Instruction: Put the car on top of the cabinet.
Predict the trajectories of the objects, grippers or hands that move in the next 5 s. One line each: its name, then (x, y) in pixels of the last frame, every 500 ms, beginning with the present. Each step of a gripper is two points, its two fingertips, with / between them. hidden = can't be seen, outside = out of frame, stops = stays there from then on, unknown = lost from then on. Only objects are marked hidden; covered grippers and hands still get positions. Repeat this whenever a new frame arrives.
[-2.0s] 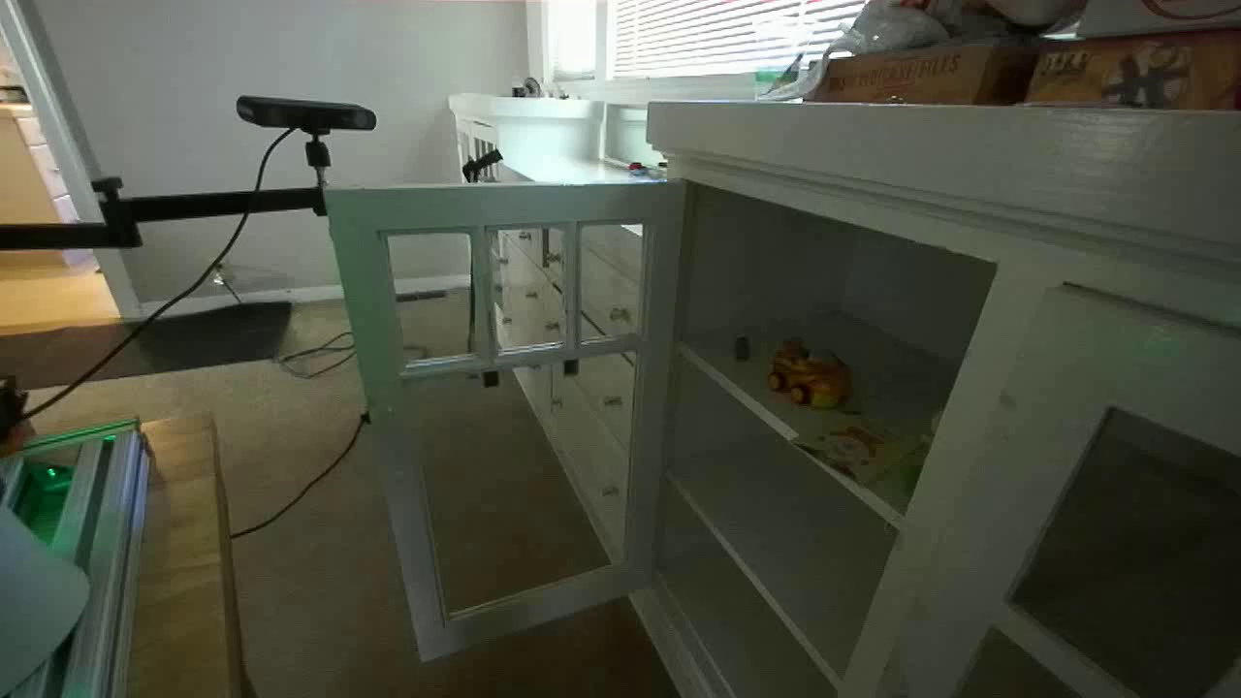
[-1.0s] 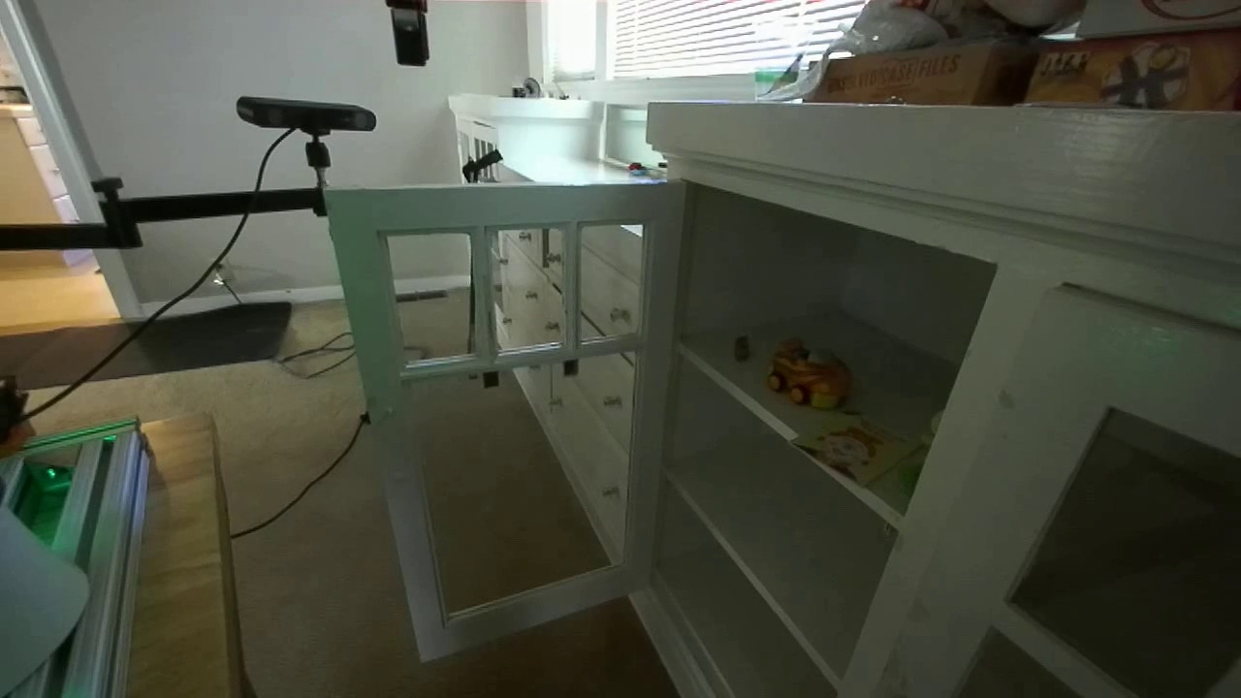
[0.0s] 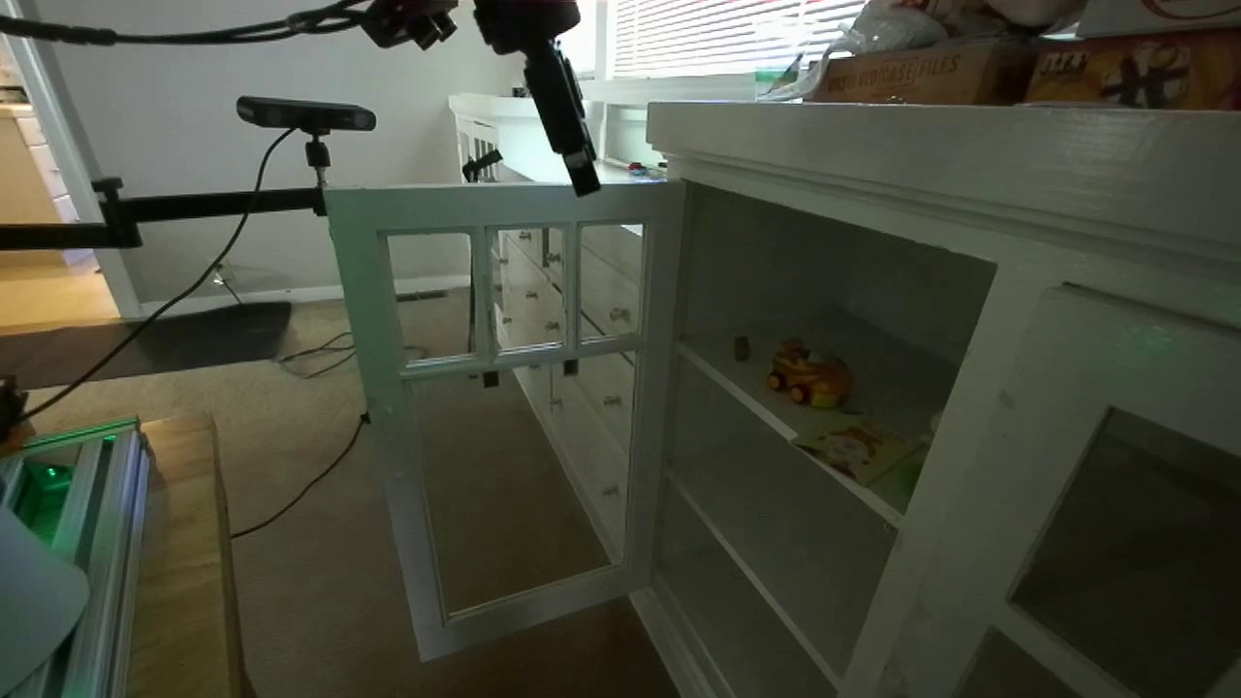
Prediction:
gripper: (591, 193)/(589, 165) (650, 223)/(641, 183) (644, 244)/(652, 196) (615, 250)/(632, 201) (625, 262)/(645, 212) (634, 285)/(655, 235) (657, 287)/(672, 238) (691, 321)/(702, 272) (736, 343)/(742, 294) (739, 337)/(744, 289) (752, 339)/(759, 291)

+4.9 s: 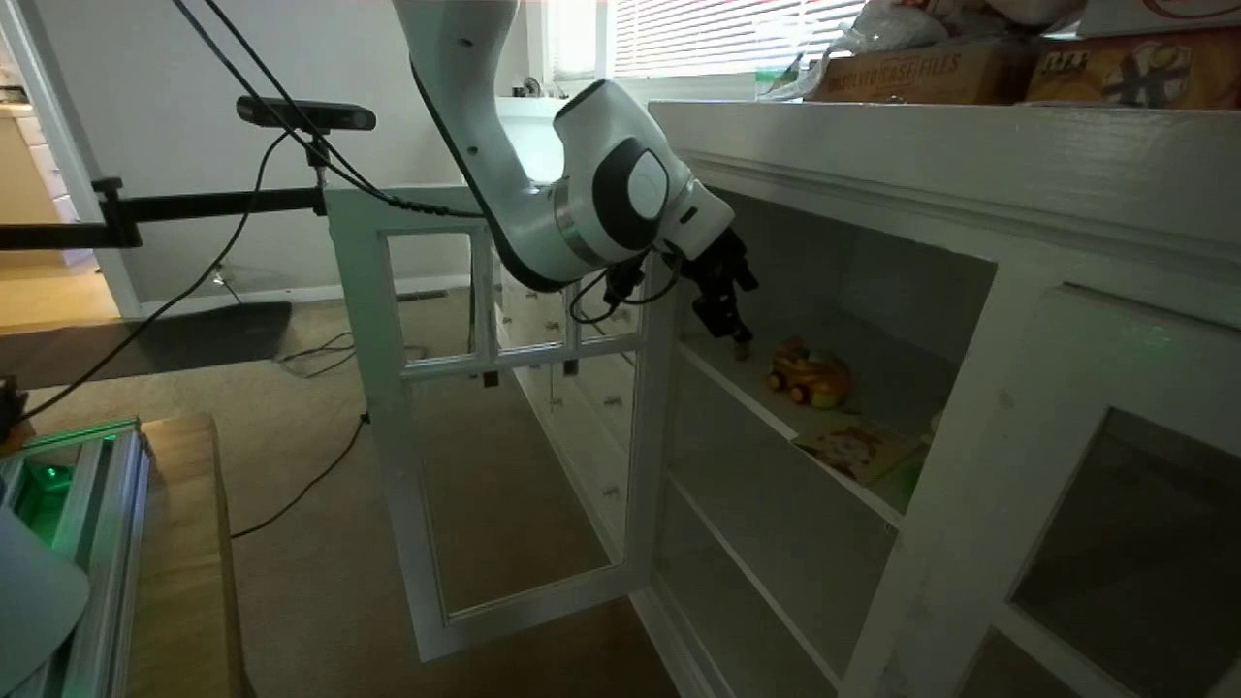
gripper: (746, 338)/(752, 290) (754, 340)/(761, 292) (750, 342)/(758, 295) (755, 342)/(763, 296) (774, 350)/(787, 304) (780, 357)/(798, 313) (786, 358)/(806, 314) (798, 371)/(817, 328) (806, 384)/(828, 342) (802, 391)/(824, 349) (793, 399)/(817, 359)

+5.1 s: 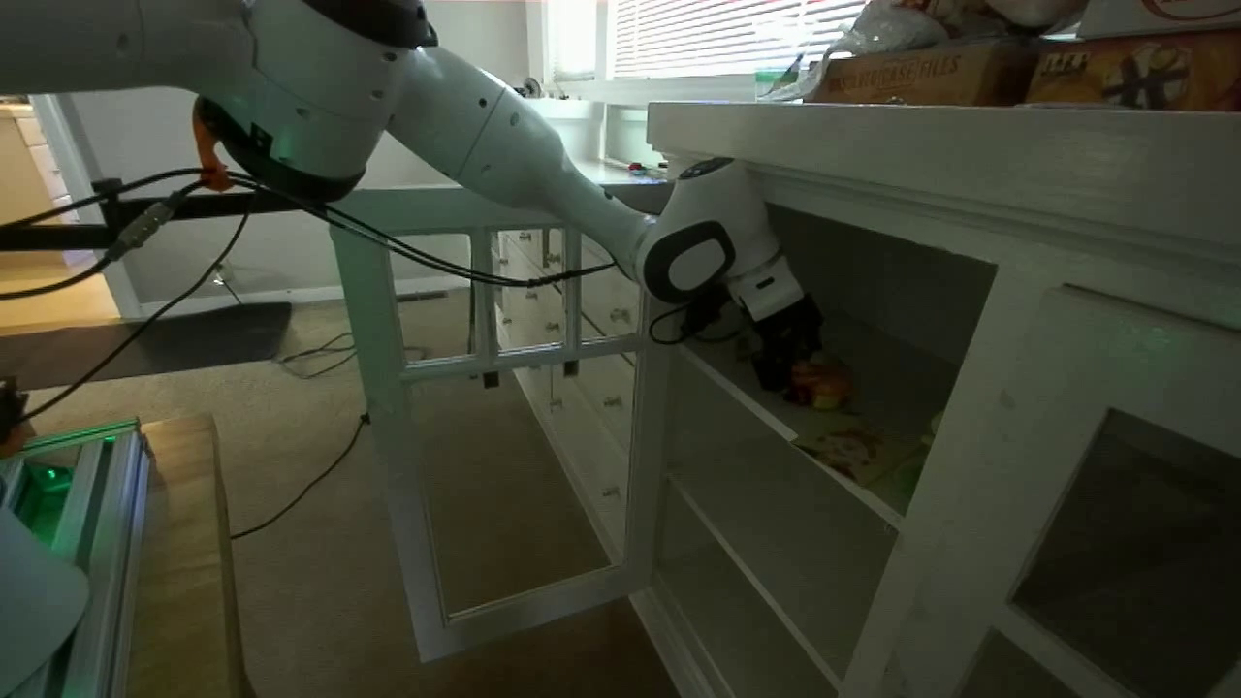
gripper: (792, 399)/(817, 359) (796, 396)/(817, 363) (797, 396)/(817, 363) (789, 395)/(809, 363) (776, 390)/(798, 360) (769, 383)/(795, 345) (768, 388)/(795, 350) (779, 405)/(805, 366) (779, 406)/(804, 367) (794, 400)/(810, 371) (805, 390)/(810, 380)

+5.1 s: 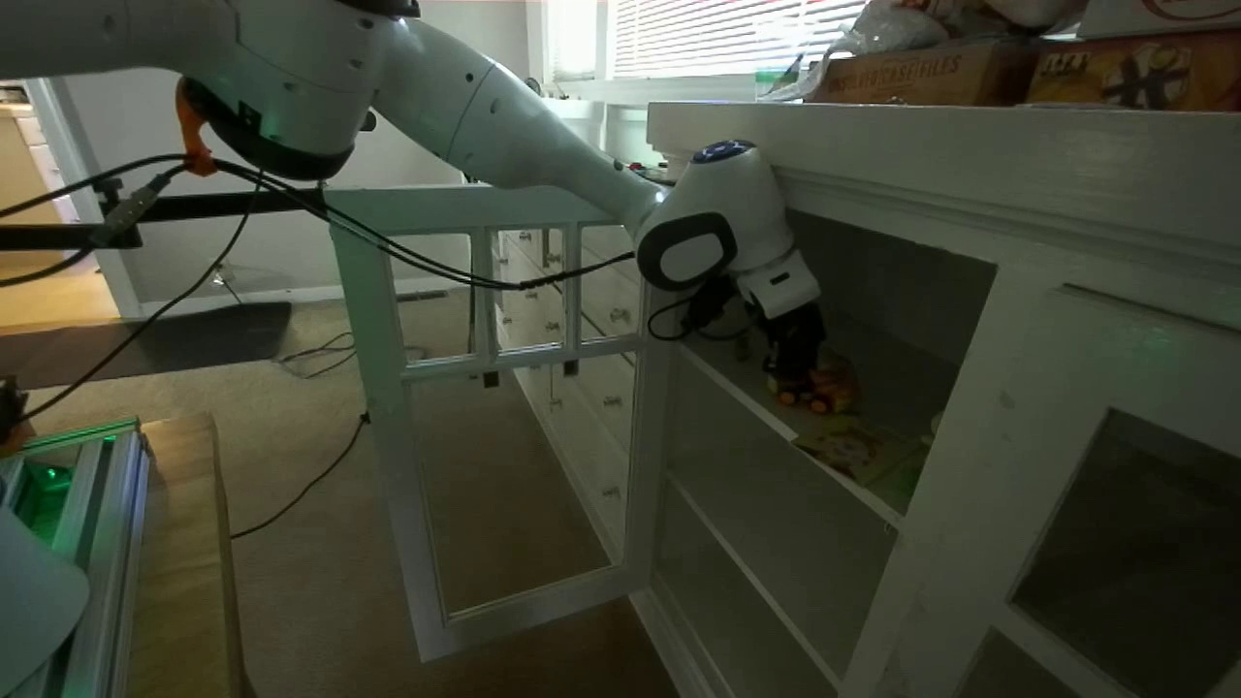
orange toy car: (812, 384) (807, 384) (786, 369) (758, 345) (720, 319) (682, 269) (664, 205) (653, 154) (642, 103) (639, 76) (656, 52)
gripper: (805, 390)/(810, 381) (803, 390)/(808, 381) (781, 373)/(787, 365) (755, 330)/(762, 322) (707, 332)/(715, 325) (660, 275)/(668, 269) (649, 208)/(658, 203) (628, 157)/(637, 152) (627, 110)/(636, 105) (624, 83)/(633, 79) (640, 58)/(649, 53)

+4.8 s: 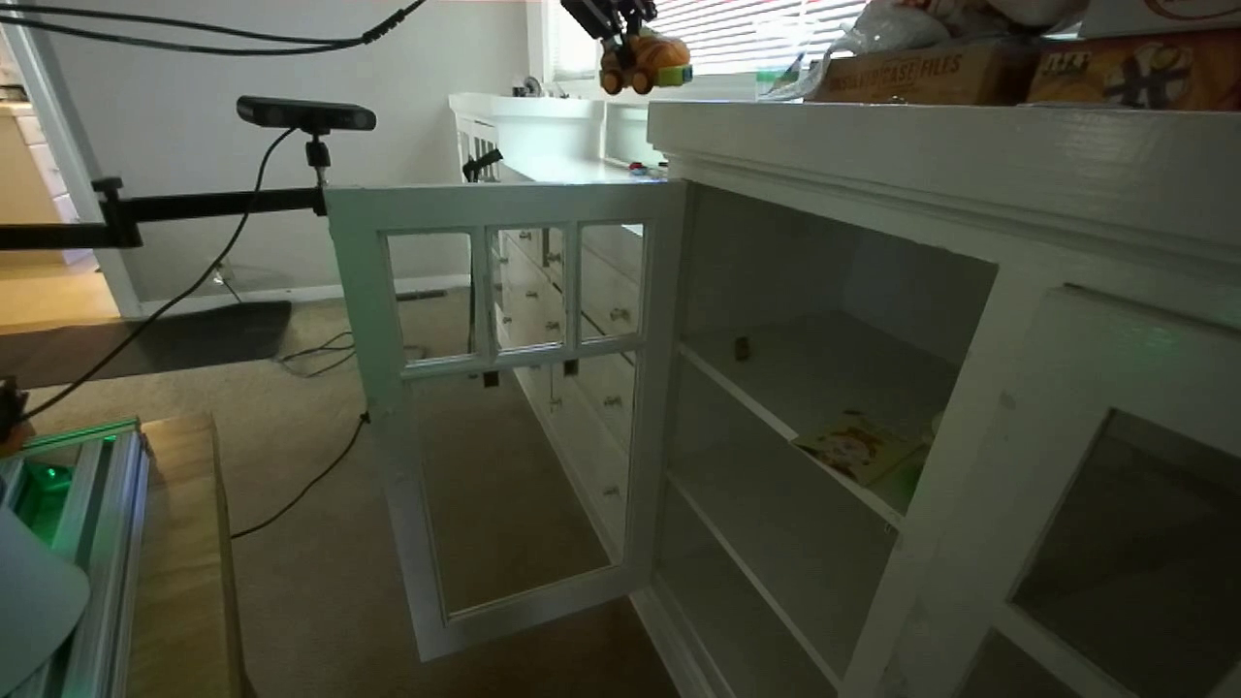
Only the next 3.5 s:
orange toy car: (644, 60) (676, 42) (717, 66) (730, 72) (738, 75) stops
gripper: (630, 69)/(639, 64) (662, 47)/(671, 43) (703, 71)/(712, 66) (717, 76)/(725, 72) (711, 67)/(737, 53) (696, 48)/(732, 29) (696, 2)/outside outside

